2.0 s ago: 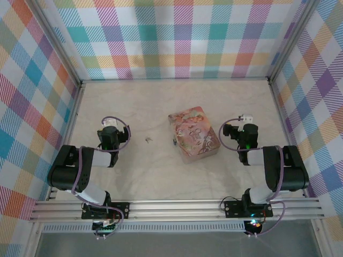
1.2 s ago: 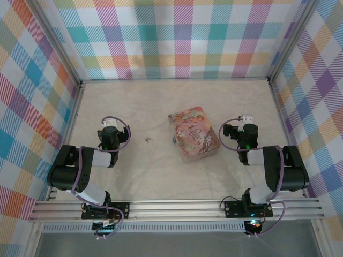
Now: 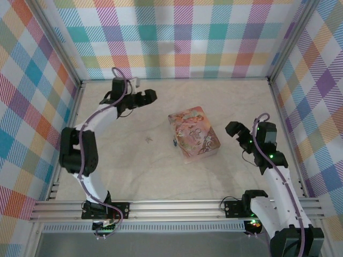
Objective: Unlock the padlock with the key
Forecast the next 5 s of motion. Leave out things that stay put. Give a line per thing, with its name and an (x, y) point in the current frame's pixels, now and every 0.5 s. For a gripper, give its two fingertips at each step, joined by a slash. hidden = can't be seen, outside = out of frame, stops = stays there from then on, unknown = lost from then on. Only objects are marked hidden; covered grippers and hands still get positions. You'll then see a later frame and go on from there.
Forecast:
pink illustrated tin box: (193, 134) (193, 134) (191, 137) (187, 137) (186, 128) stops
small blue padlock: (175, 141) (175, 141) (175, 146) (176, 153) (185, 145) stops
robot's left gripper: (144, 100)/(156, 96) (175, 108)/(186, 106) (176, 121)/(186, 120) (164, 129)/(174, 128) (162, 130)/(172, 128) (161, 130)/(174, 126) (148, 127)/(162, 123) (145, 137)/(153, 133) (144, 140)/(151, 137) (143, 140)/(150, 136) (145, 138)/(146, 138)
robot's right gripper: (228, 126)/(240, 138) (212, 149)/(222, 162) (206, 145)/(215, 158) (202, 134)/(211, 144) (197, 114)/(207, 122) (196, 113)/(209, 121) (202, 110)/(215, 117) (198, 127)/(212, 131) (200, 134)/(214, 138) stops

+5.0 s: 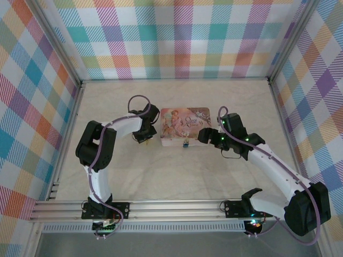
small metal keys: (148, 141) (150, 136) (152, 128) (170, 123) (186, 125) (189, 126) (190, 124) (190, 125) (191, 125) (190, 120) (189, 119)
robot's left gripper: (145, 138)/(146, 138) (145, 137)/(146, 137) (152, 125)/(152, 125) (177, 116)/(177, 116) (190, 121)/(190, 121) (192, 122)/(192, 122) (193, 121)/(193, 121) (192, 121)/(198, 120) (175, 114)/(184, 112) (180, 115)/(184, 114) (187, 115)/(188, 116)
robot's right gripper: (200, 136)/(213, 141) (200, 137)/(213, 142) (198, 136)/(207, 138) (192, 132)/(198, 131) (190, 127)/(194, 125) (189, 127)/(191, 126) (190, 126)/(190, 126) (190, 126)/(190, 126) (193, 126)/(193, 126) (192, 122)/(192, 122) (192, 119)/(192, 119)

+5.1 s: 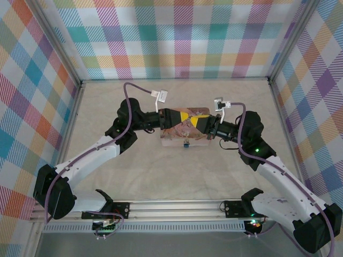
small metal keys: (189, 119) (189, 118) (189, 119) (190, 119) (188, 124) (185, 132) (185, 134) (186, 134) (186, 133) (188, 132) (194, 123)
robot's left gripper: (187, 116)/(188, 116) (187, 117)/(188, 118) (187, 118)/(187, 118) (187, 117)/(187, 117) (185, 115)/(185, 115) (182, 127)/(182, 127) (184, 131)/(184, 131) (185, 131)/(185, 131) (185, 129)/(186, 129) (185, 128)/(187, 129) (171, 118)/(181, 117)
robot's right gripper: (192, 119)/(192, 119) (192, 118)/(192, 118) (192, 119)/(192, 119) (192, 122)/(192, 121) (193, 124)/(198, 122) (195, 129)/(202, 128) (187, 133)/(191, 131) (187, 135)/(189, 132) (188, 135)/(188, 134) (189, 134)/(189, 134) (197, 125)/(197, 125)

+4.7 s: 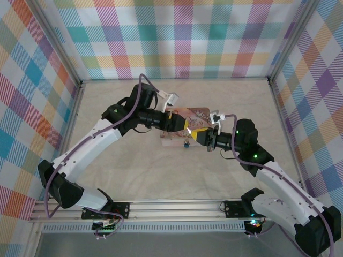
small metal keys: (189, 131) (198, 117) (191, 107) (190, 106) (188, 105) (186, 104) (187, 111) (188, 118) stops
robot's left gripper: (180, 124)/(187, 125) (170, 116)/(181, 113) (174, 108)/(184, 102) (182, 103)/(189, 97) (184, 100)/(187, 98) (186, 99)/(186, 99) (182, 108)/(182, 108) (183, 114)/(183, 114) (187, 114)/(187, 114) stops
robot's right gripper: (192, 133)/(192, 133) (199, 119)/(199, 119) (193, 107)/(193, 107) (189, 103)/(189, 103) (189, 103)/(189, 103) (186, 107)/(191, 103) (199, 113)/(208, 108) (191, 120)/(195, 119) (191, 117)/(192, 115) (190, 117)/(190, 116) (189, 118)/(189, 117)

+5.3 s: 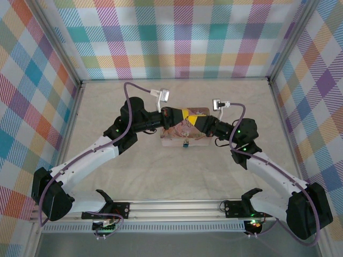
small blue padlock: (186, 144) (186, 144) (186, 144) (186, 144) (184, 142) (183, 141) (182, 141) stops
small metal keys: (188, 117) (188, 115) (182, 125) (175, 138) (172, 135) (172, 138) (176, 142) (179, 142) stops
robot's left gripper: (188, 113)/(188, 113) (184, 112)/(188, 113) (170, 120)/(181, 120) (167, 146)/(179, 145) (166, 139)/(179, 138) (164, 142)/(179, 142) (173, 146)/(187, 151) (182, 141)/(194, 147) (184, 142)/(192, 146) (183, 142)/(190, 145) (175, 140)/(185, 143)
robot's right gripper: (189, 118)/(189, 117) (190, 119)/(190, 118) (201, 124)/(202, 124) (220, 128)/(220, 128) (222, 129)/(223, 129) (216, 127)/(217, 127) (212, 128)/(212, 128) (210, 128)/(210, 128) stops

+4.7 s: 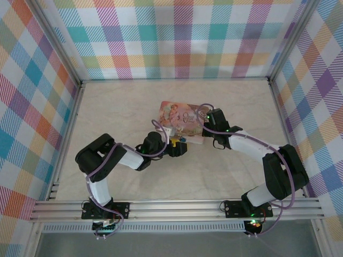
robot's left gripper: (180, 142)/(188, 145) (175, 138)/(185, 141) (179, 138)/(189, 141) (181, 140)/(189, 142) (179, 139)/(186, 140) (175, 138)/(184, 139) (174, 135)/(185, 137) (181, 137)/(189, 139) (179, 136)/(187, 137) stops

